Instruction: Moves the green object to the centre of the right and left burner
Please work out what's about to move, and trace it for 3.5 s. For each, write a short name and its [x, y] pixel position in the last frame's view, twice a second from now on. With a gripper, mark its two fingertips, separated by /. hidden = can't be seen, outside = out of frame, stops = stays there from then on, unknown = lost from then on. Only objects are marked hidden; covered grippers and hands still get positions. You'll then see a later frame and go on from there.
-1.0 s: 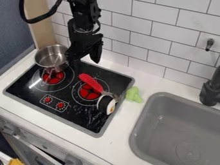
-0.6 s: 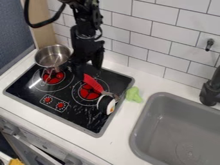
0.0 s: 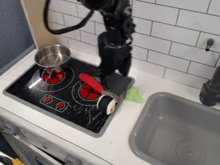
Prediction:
green toy broccoli: [133, 95] [133, 95] [134, 94] [137, 94] [122, 81] [103, 65] [77, 70] [68, 85]
black robot gripper: [106, 86]/[125, 76] [128, 94]/[143, 81] [131, 99]/[145, 87] [132, 102]/[144, 91] [116, 90]/[129, 80] [97, 75]/[109, 66] [70, 79]/[84, 70] [62, 94]/[76, 84]

